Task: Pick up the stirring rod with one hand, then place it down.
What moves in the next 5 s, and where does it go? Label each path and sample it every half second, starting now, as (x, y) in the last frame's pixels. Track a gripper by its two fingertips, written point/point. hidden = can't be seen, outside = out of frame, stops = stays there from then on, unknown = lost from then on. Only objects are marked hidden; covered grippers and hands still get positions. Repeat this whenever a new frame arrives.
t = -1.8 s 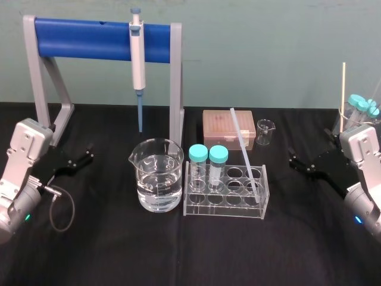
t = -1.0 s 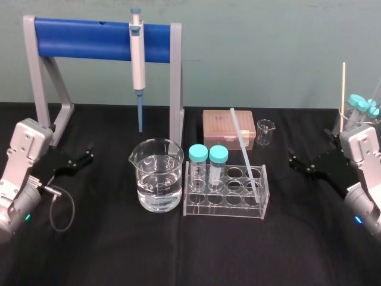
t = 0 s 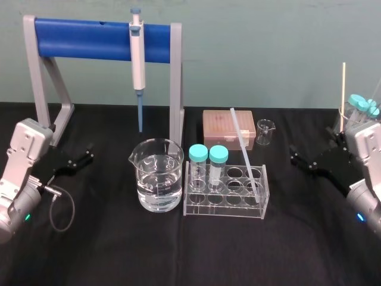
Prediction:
translucent white stirring rod: (245, 155) (245, 155) (245, 155) (245, 155) (245, 155) (246, 155) (247, 155) (248, 154) (247, 138) (267, 105) (287, 76)
robot's right gripper: (289, 146)/(323, 130) (274, 118)/(303, 109) (237, 117)/(262, 106) (221, 126)/(245, 114) (221, 126)/(245, 114) (225, 123)/(240, 116) (233, 121)/(237, 119) (234, 121)/(236, 120) (233, 106)/(236, 104) (258, 59)/(261, 57) (285, 39)/(288, 38)

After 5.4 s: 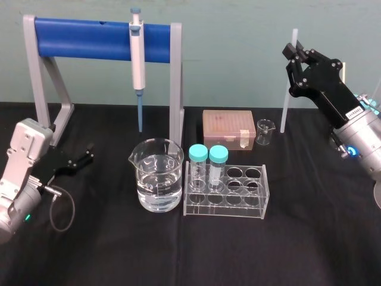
translucent white stirring rod: (289, 80) (286, 85) (283, 87) (281, 90) (281, 90) (280, 90) (280, 90) (279, 91) (277, 92) (263, 102) (251, 114)
robot's right gripper: (285, 44)/(289, 43) (283, 48)/(286, 47) (278, 53)/(281, 51) (276, 54)/(279, 53) (275, 55)/(278, 53) (275, 55)/(278, 53) (275, 55)/(278, 53) (274, 56)/(277, 54) (272, 57)/(275, 55) (259, 64)/(262, 62) (244, 80)/(246, 78)

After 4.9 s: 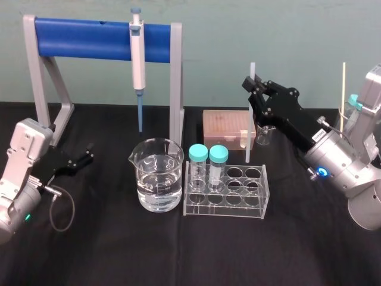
translucent white stirring rod: (250, 113) (254, 122) (255, 127) (252, 135) (251, 145) (251, 149) (252, 151) (249, 153) (245, 155) stops
robot's right gripper: (244, 78)/(247, 76) (248, 87)/(251, 85) (249, 93)/(251, 92) (246, 102)/(248, 101) (243, 113)/(245, 111) (243, 117)/(246, 116) (244, 120)/(247, 118) (242, 120)/(247, 117) (233, 122)/(252, 112) (234, 118)/(261, 104) (279, 113)/(311, 107)

